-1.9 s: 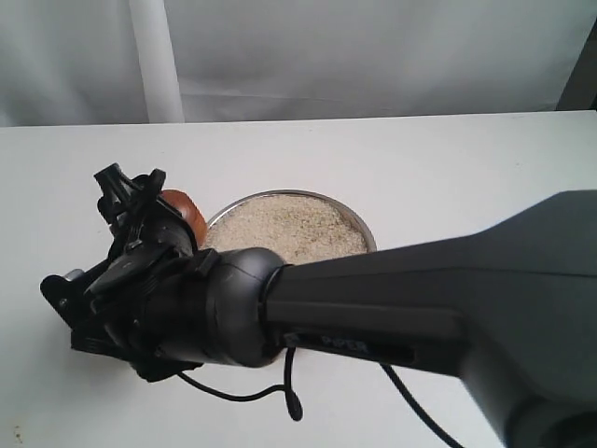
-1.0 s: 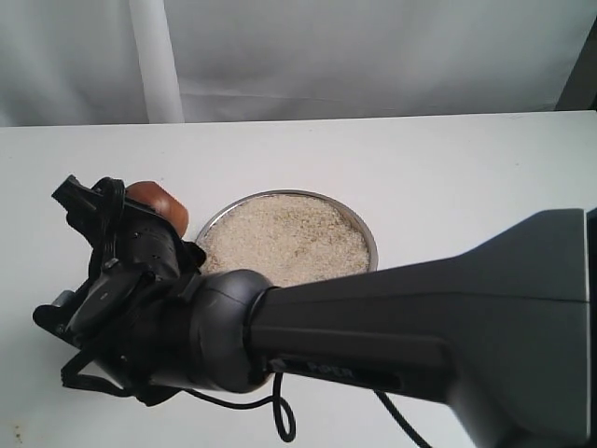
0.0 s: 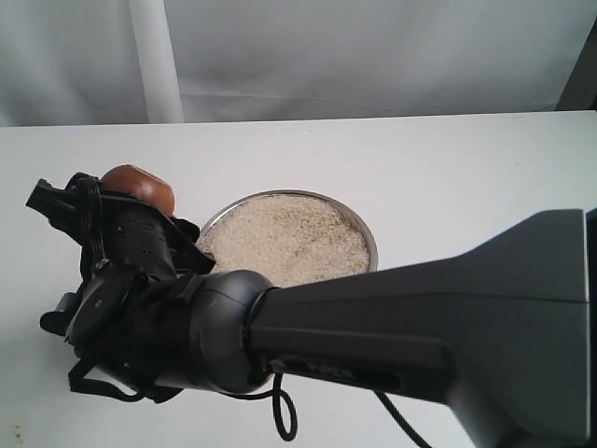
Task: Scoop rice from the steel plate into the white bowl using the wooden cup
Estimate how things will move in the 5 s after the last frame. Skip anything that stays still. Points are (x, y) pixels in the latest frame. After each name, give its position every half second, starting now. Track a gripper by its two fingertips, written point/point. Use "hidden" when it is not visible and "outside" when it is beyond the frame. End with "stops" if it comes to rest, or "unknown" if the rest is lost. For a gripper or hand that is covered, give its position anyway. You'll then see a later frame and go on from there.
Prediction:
wooden cup: (136, 203) (213, 133) (289, 171) (309, 206) hidden hidden hidden hidden (277, 259) (271, 262) (267, 262)
robot's right gripper: (154, 212)/(85, 181) (207, 166)/(197, 93) (335, 190)/(301, 140) (350, 226)/(311, 184) (352, 230)/(315, 188) (354, 245)/(317, 203) (344, 264)/(306, 223) (310, 278)/(280, 229) (283, 288)/(276, 230) (266, 286)/(284, 230) (258, 278)/(284, 225)

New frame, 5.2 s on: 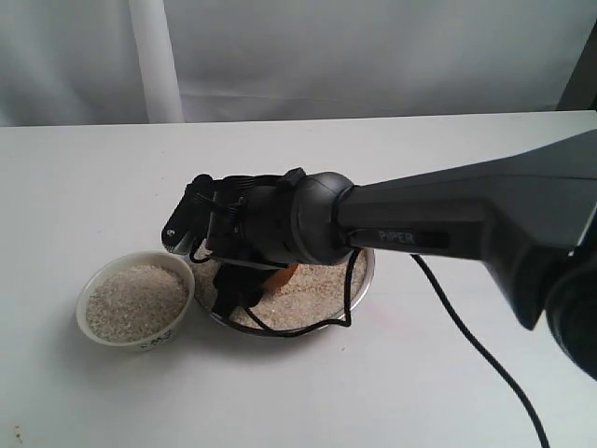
wooden cup: (265, 261) (266, 248) (256, 255) (237, 233) (182, 207) (166, 226) (166, 221) (162, 214) (152, 210) (144, 202) (140, 196)
robot's right gripper: (249, 277)/(278, 226) (241, 262)/(276, 212) (233, 276)/(262, 222) (228, 257)/(252, 197) (173, 235)/(169, 164) (185, 253)/(148, 198) (179, 244)/(134, 193) (179, 234)/(128, 187) (171, 230)/(114, 187) (170, 213)/(108, 174) (165, 209)/(98, 174)

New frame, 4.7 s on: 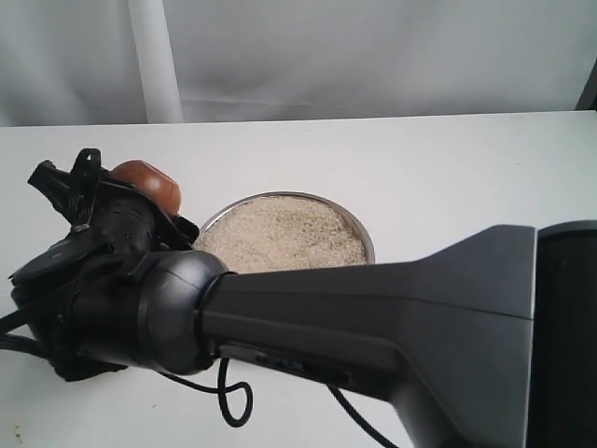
wooden cup: (143, 198) (138, 194) (153, 212) (147, 191) (179, 140) (308, 126) (443, 145) (443, 191) (443, 236) (441, 259) (440, 260)
robot's right gripper: (167, 213)/(103, 175) (166, 207)/(98, 172) (154, 235)/(126, 172) (112, 220)/(149, 159) (134, 167)/(182, 115) (314, 115)/(372, 81) (395, 150)/(459, 132) (398, 216)/(455, 202) (400, 239)/(455, 225) (402, 258)/(457, 245) (402, 258)/(457, 245)

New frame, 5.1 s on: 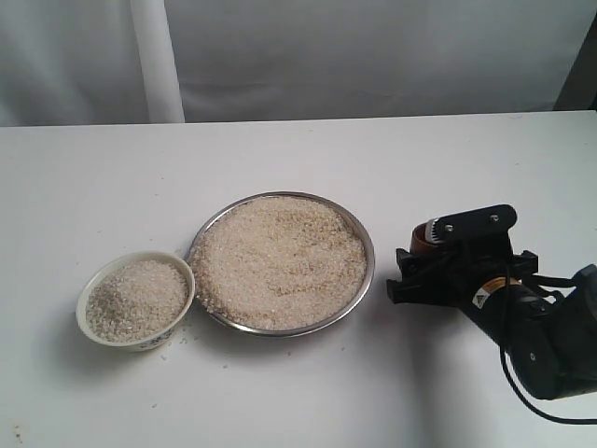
robot's right gripper: (402, 255)/(457, 242) (394, 250)/(464, 233) (407, 206)/(484, 191) (532, 202)/(551, 198) (592, 160)/(592, 160) (583, 167)/(583, 167) outside outside outside outside outside

